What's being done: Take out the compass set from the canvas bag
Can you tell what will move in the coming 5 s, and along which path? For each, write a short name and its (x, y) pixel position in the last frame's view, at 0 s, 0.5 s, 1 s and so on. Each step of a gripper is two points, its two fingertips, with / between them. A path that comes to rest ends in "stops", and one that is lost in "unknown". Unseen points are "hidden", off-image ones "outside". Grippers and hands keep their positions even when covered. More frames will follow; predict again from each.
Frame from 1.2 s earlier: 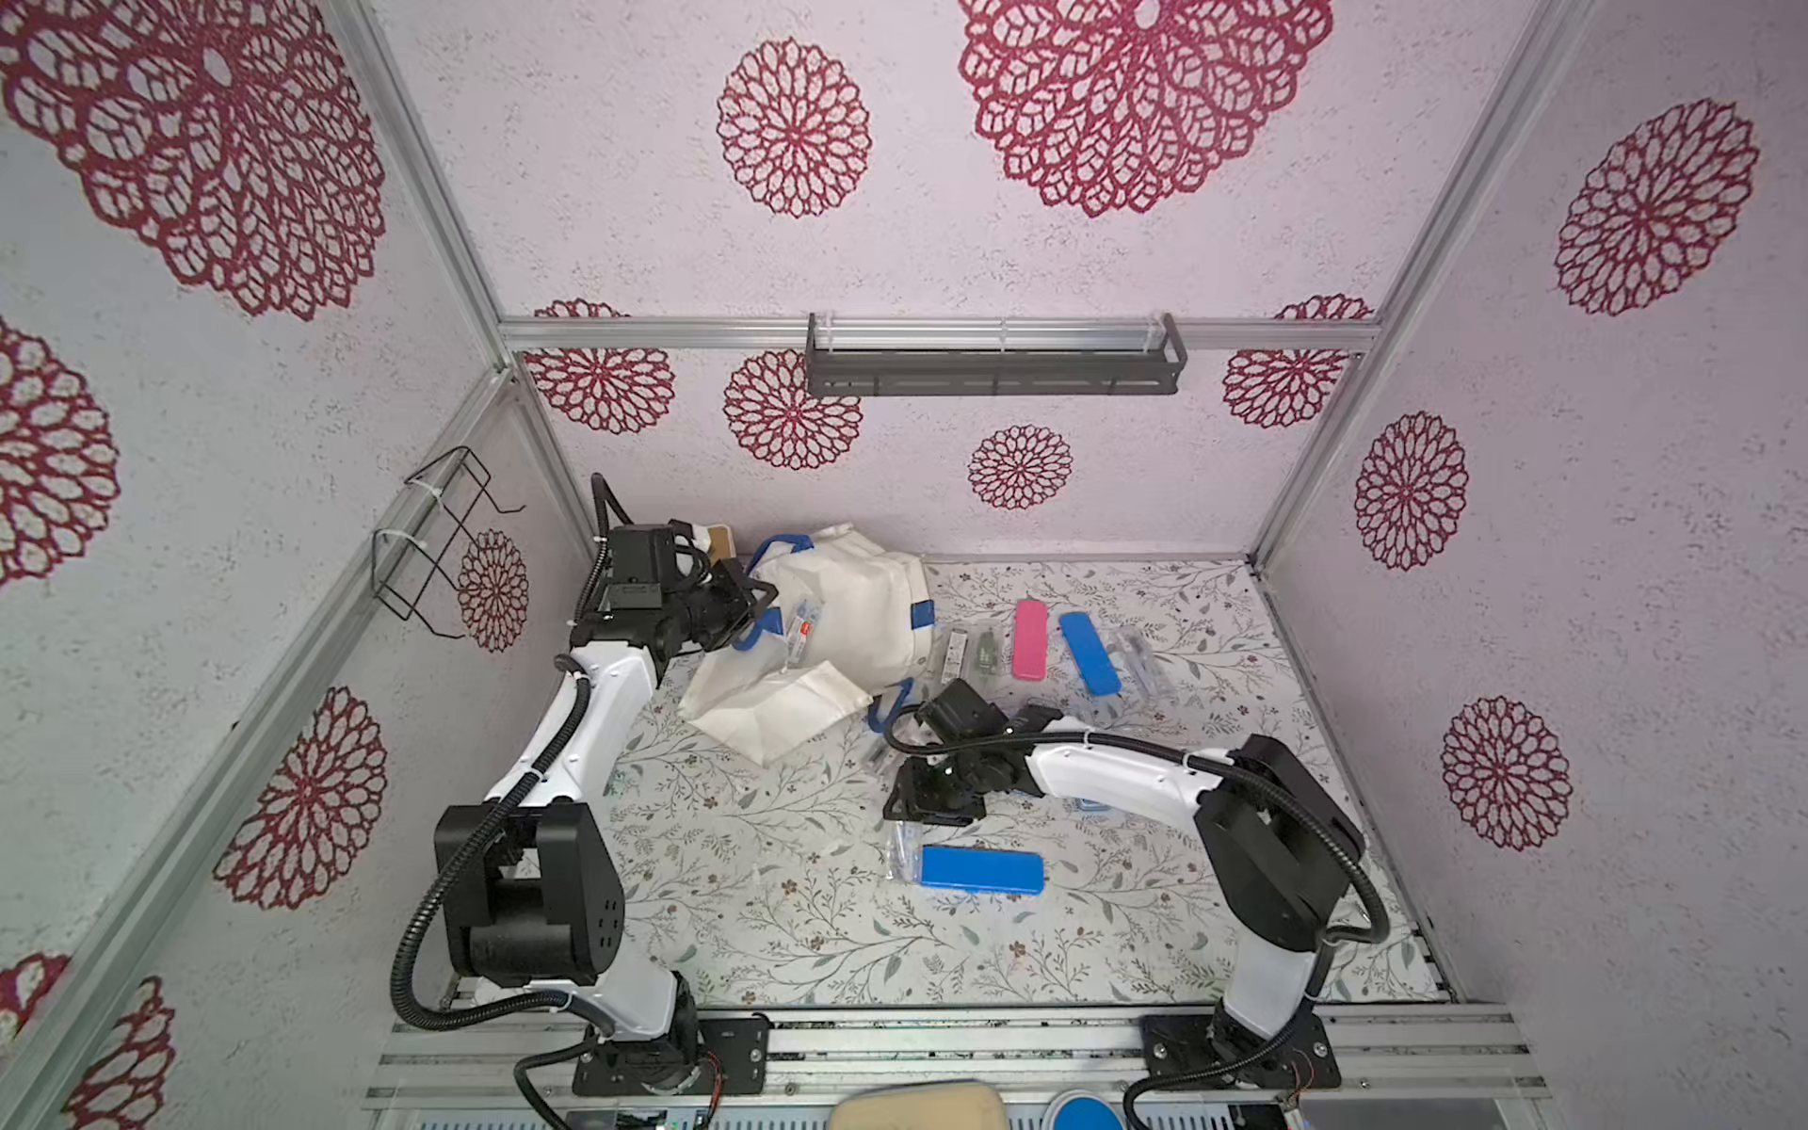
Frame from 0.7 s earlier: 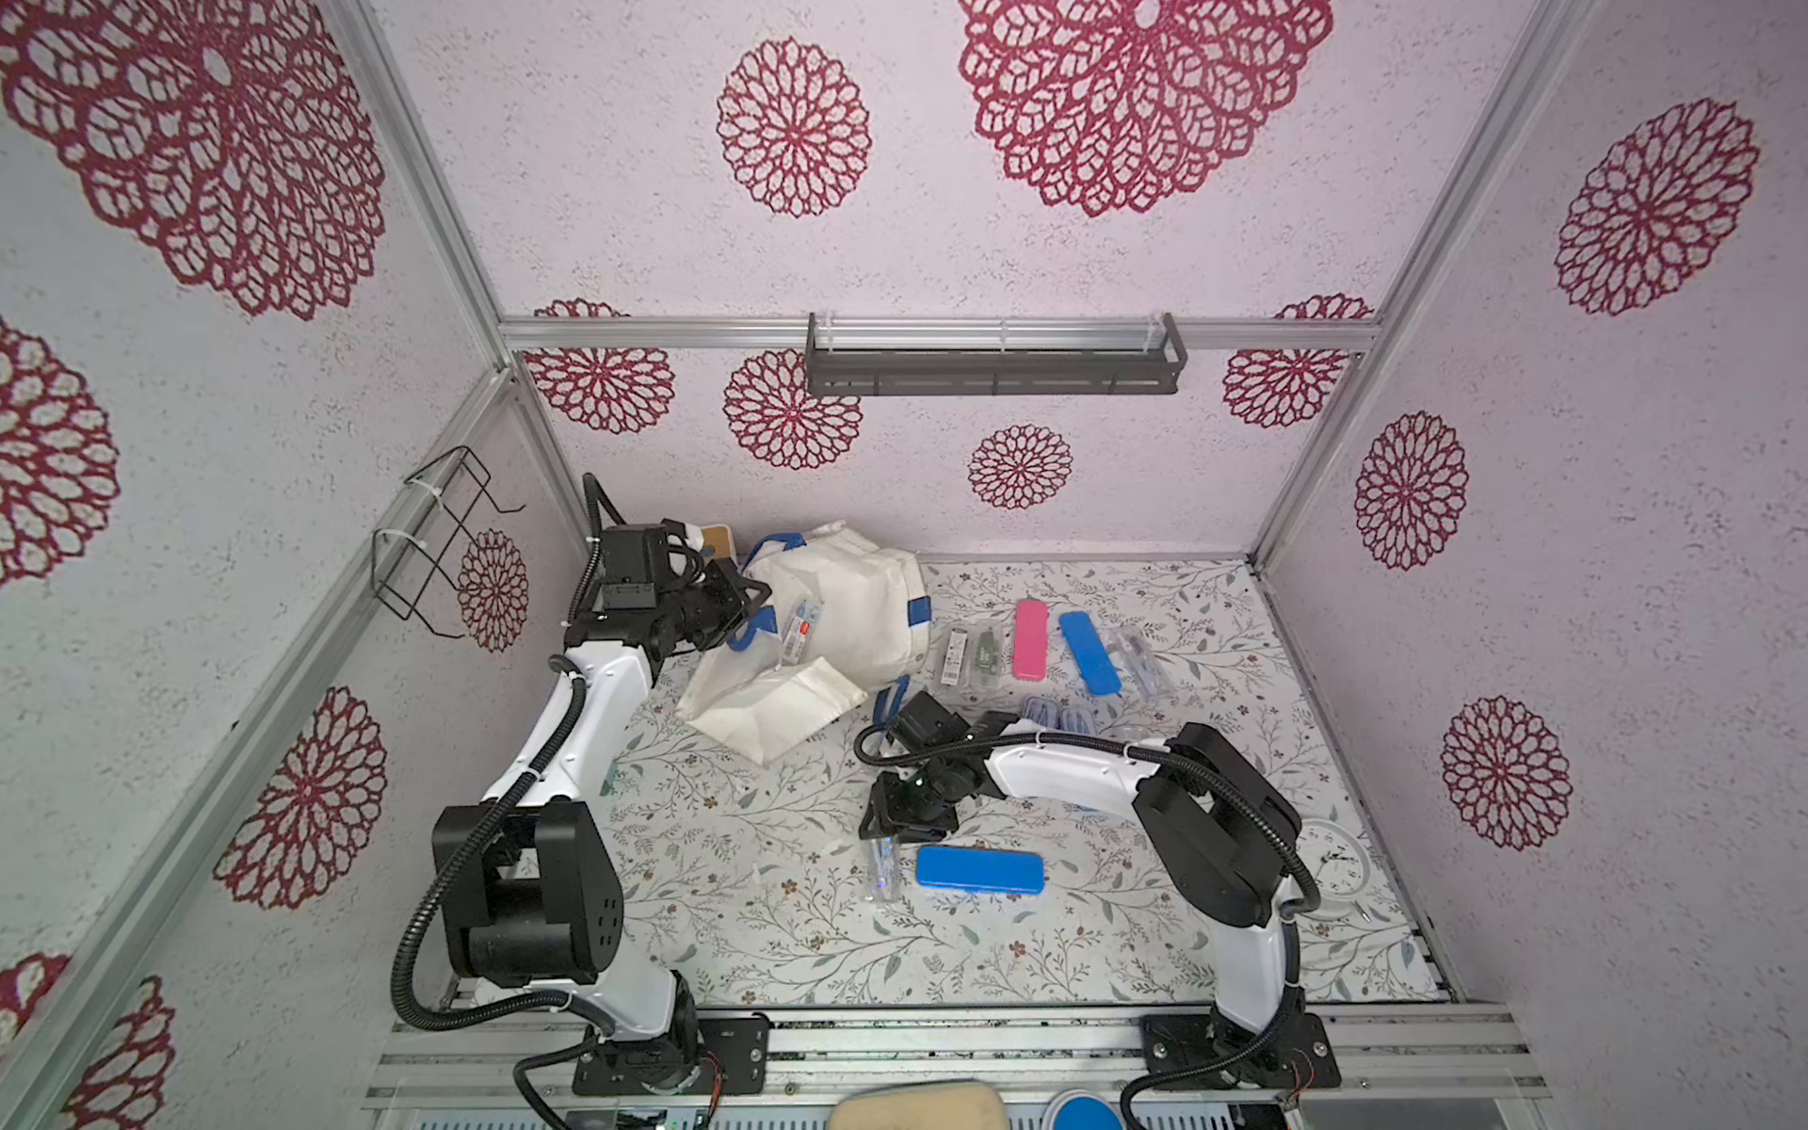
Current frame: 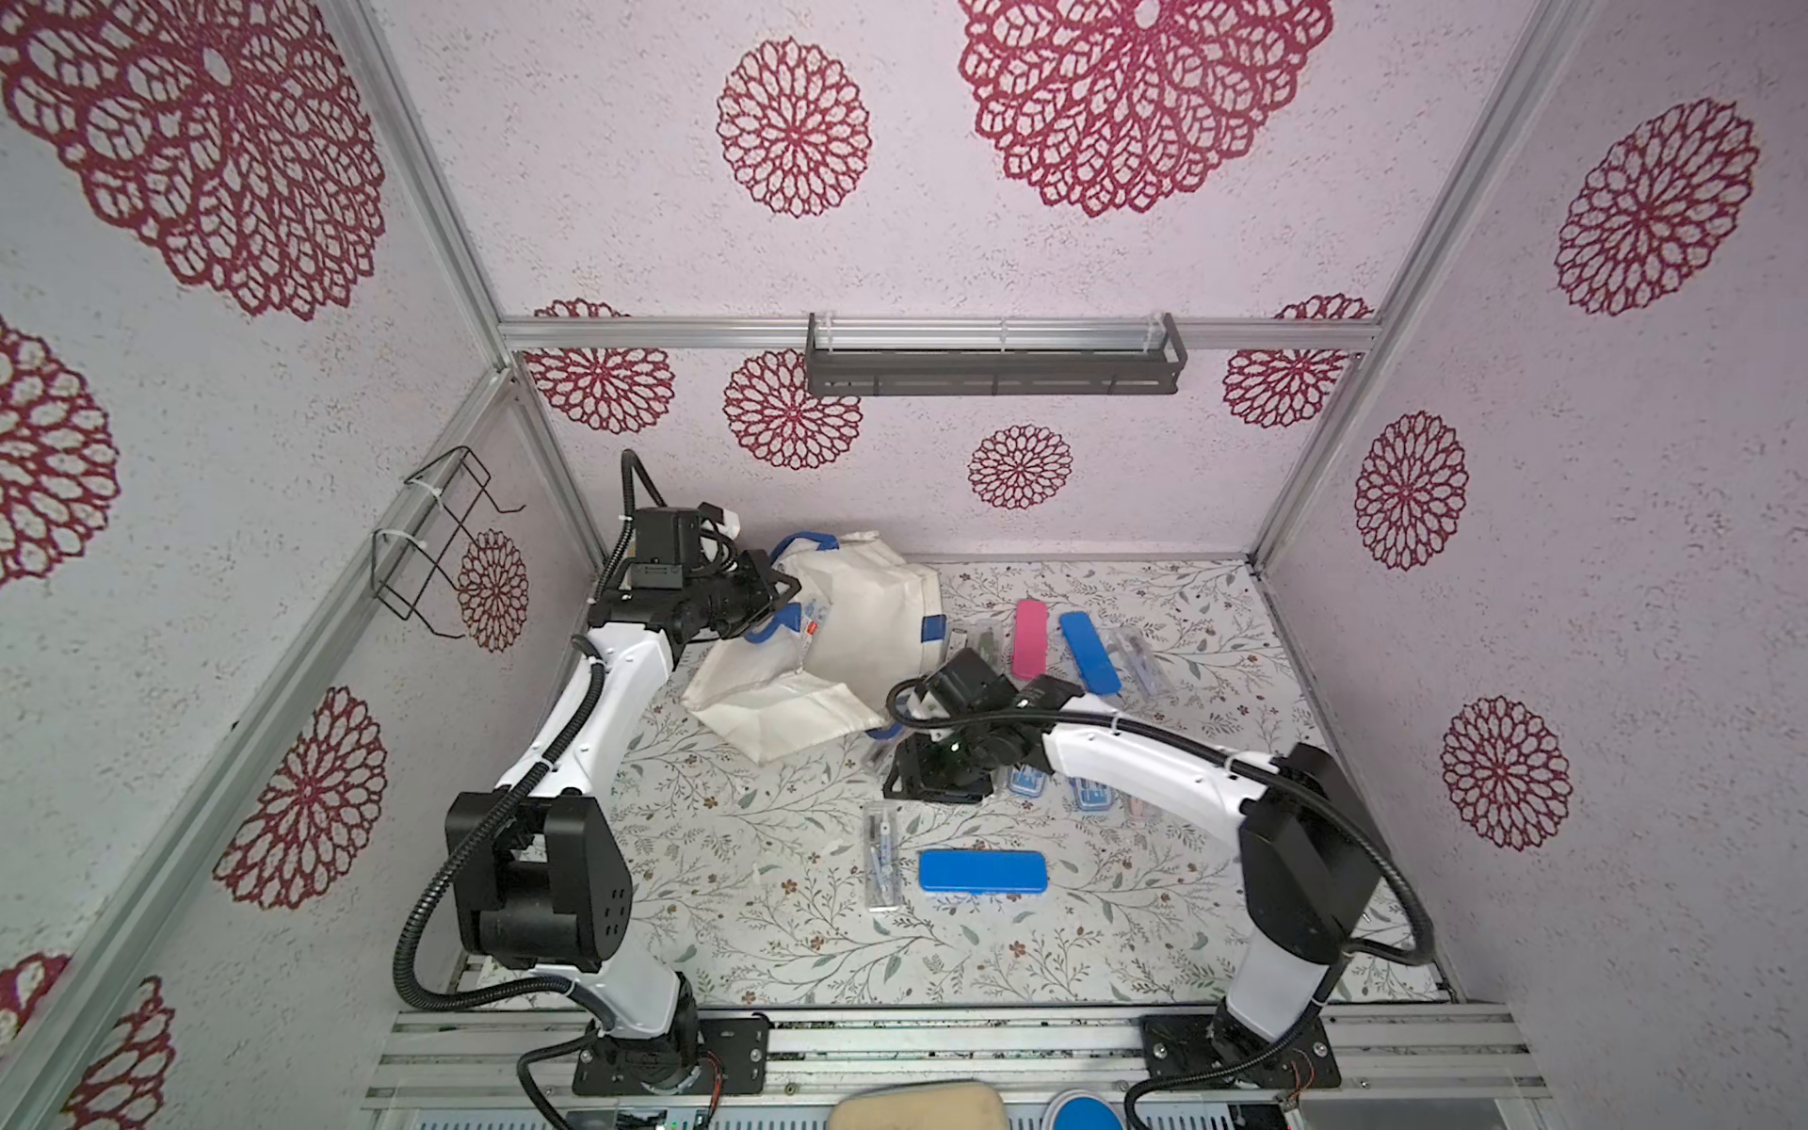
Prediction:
white canvas bag with blue handles: (819, 647) (833, 658) (867, 668) (886, 676) (895, 676) (899, 674) (901, 678) (893, 678) (883, 674) (870, 661) (857, 647)
clear compass set with red label: (811, 616) (848, 624) (873, 630) hidden hidden hidden hidden hidden hidden hidden (951, 587)
left gripper: (799, 582)/(794, 593) (842, 590)/(836, 602) (878, 601)/(872, 612) (900, 608)/(894, 619) (912, 622)/(906, 633) (918, 637)/(912, 648) (923, 641)/(918, 652) (909, 628)/(903, 639) (891, 613)/(886, 624) (864, 597)/(858, 609) (823, 594)/(817, 605)
right gripper: (884, 791)/(907, 797) (884, 658)/(898, 667) (875, 669)/(888, 684) (894, 664)/(906, 685) (898, 672)/(911, 692) (903, 675)/(914, 694) (907, 680)/(918, 700) (899, 664)/(910, 689) (893, 641)/(904, 672) (895, 615)/(907, 649) (917, 599)/(932, 629)

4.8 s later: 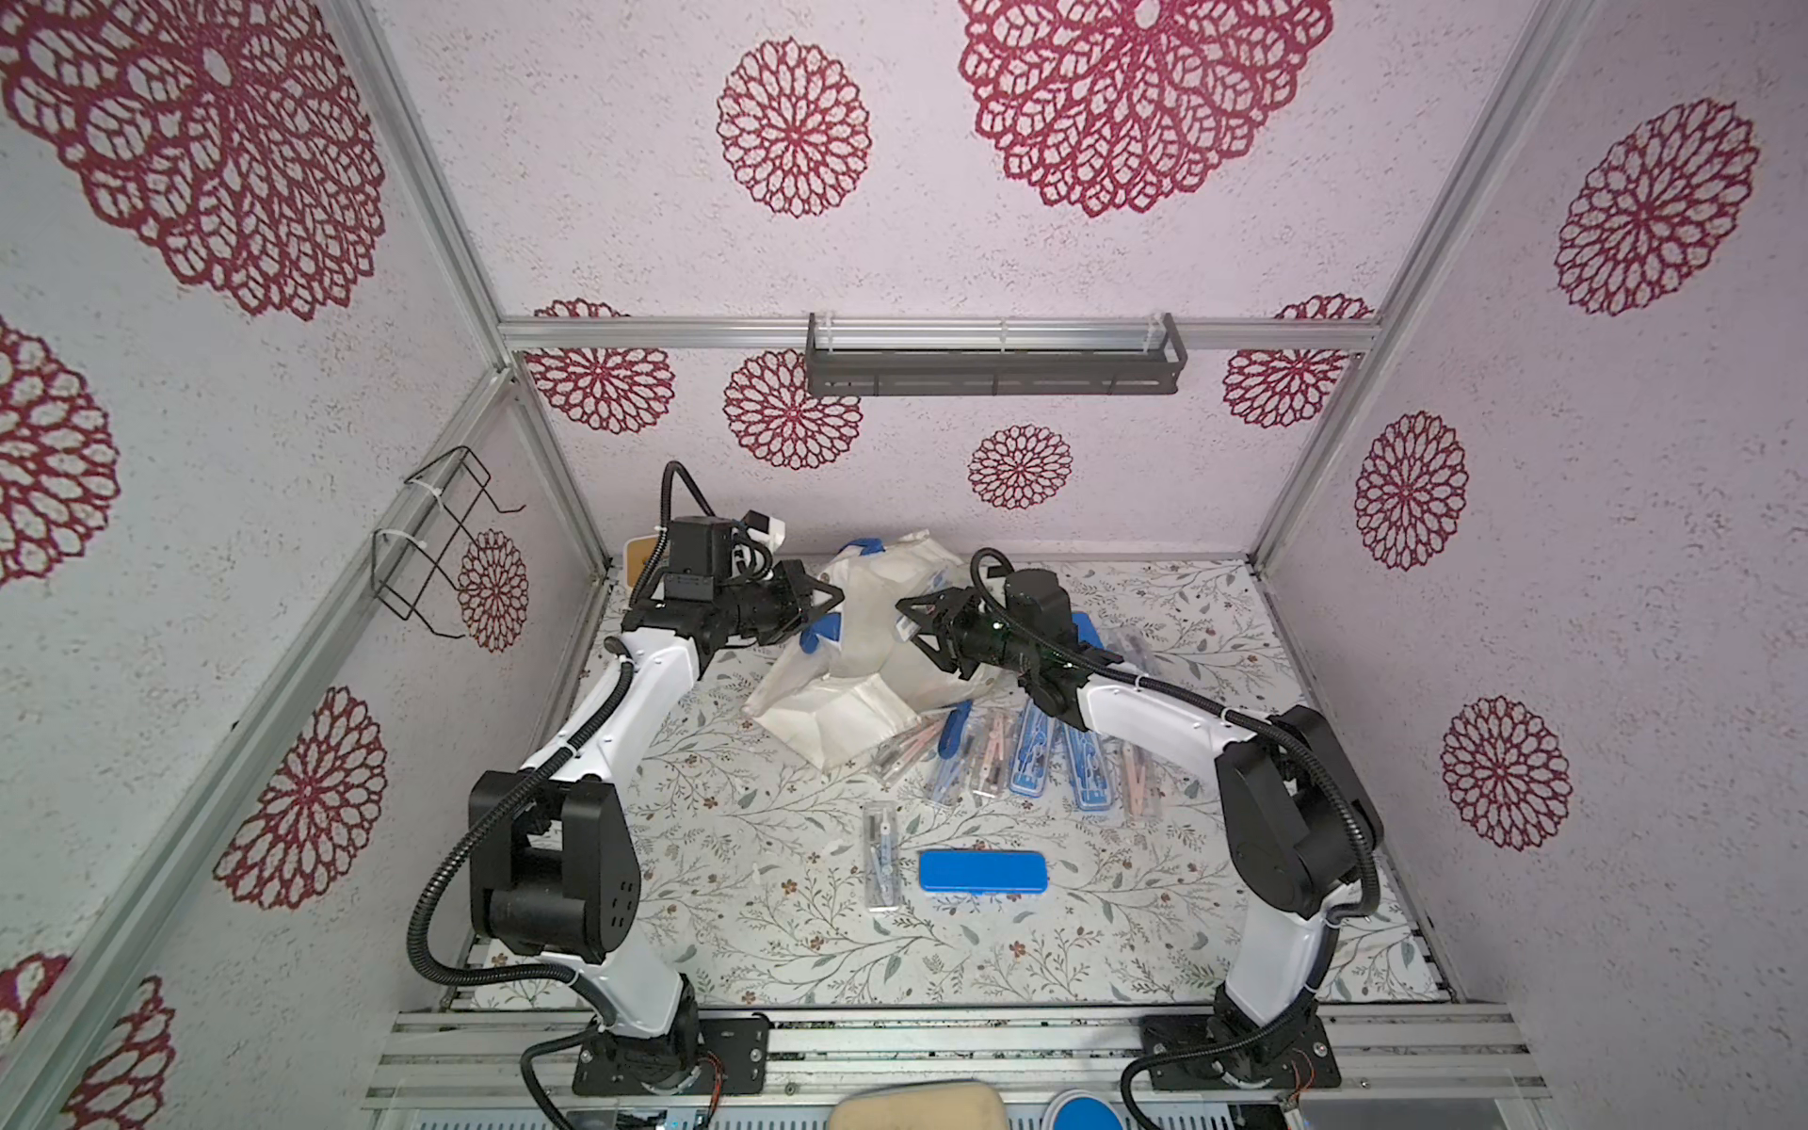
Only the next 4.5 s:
white canvas bag with blue handles: (862, 653) (851, 639) (834, 636) (825, 636) (804, 636) stops
clear compass set with red label: (929, 596) (982, 572) (1062, 750) (1070, 855) (1084, 877) stops
left gripper: (842, 590)/(836, 602) (794, 598)/(789, 610) (767, 604)/(762, 615) (758, 607)/(752, 618) (739, 586)/(743, 616) (678, 600)/(699, 647) (647, 671)/(680, 716) (653, 709)/(690, 749) (669, 707)/(702, 748) (681, 689)/(709, 734)
right gripper: (898, 605)/(912, 638) (946, 591)/(960, 615) (1039, 778)/(1066, 792) (1053, 881)/(1081, 884) (1059, 890)/(1106, 893) (1086, 747)/(1112, 759) (1153, 719)/(1183, 727) (1173, 728)/(1209, 736) (1169, 735)/(1206, 747) (1164, 740)/(1201, 757)

